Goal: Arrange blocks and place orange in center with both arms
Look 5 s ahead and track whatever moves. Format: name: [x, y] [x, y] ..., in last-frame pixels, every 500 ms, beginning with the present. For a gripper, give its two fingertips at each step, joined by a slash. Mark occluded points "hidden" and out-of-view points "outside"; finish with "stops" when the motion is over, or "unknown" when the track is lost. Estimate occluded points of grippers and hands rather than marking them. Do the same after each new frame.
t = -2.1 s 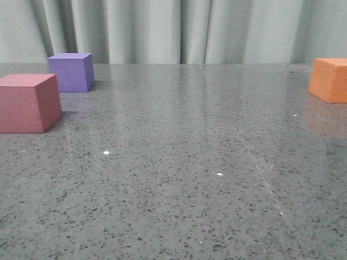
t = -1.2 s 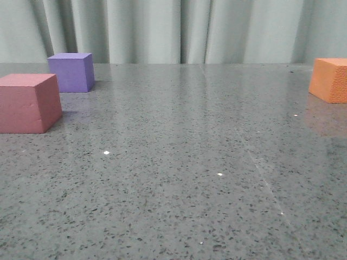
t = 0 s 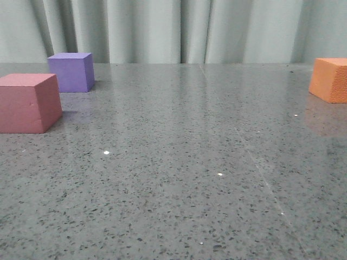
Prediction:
orange foam block: [333, 80] [333, 80] [333, 80] [333, 80] [333, 80] [334, 80] [286, 77] [226, 73] [177, 71] [167, 82] [165, 84]
robot's right gripper: outside outside outside [338, 22]/outside [324, 65]/outside [325, 80]/outside [316, 66]/[346, 67] [212, 36]/[241, 42] [155, 72]/[184, 75] [149, 78]/[187, 81] [152, 10]/[194, 15]

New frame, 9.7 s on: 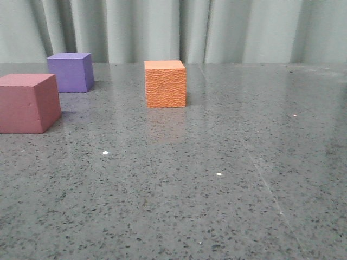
orange foam block: [165, 84] [165, 84] [165, 84] [165, 84] [165, 84] [165, 84] [165, 84] [165, 84] [166, 84] [147, 24] [100, 18]
robot's left gripper: outside outside outside outside outside [147, 0]/outside [151, 16]/[195, 10] [148, 54]/[190, 52] [152, 81]/[186, 80] [145, 30]/[171, 30] outside

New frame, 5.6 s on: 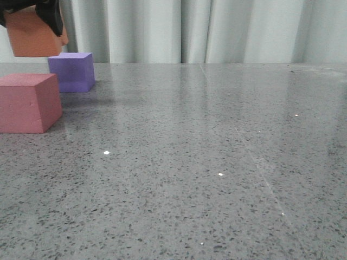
orange foam block: [36, 31] [53, 69] [55, 82] [58, 82] stops
robot's left gripper: [29, 27]/[56, 25] [46, 64]/[70, 64] [50, 80]/[74, 80] [51, 79]/[82, 79] [20, 20]/[57, 18] outside outside outside outside outside outside

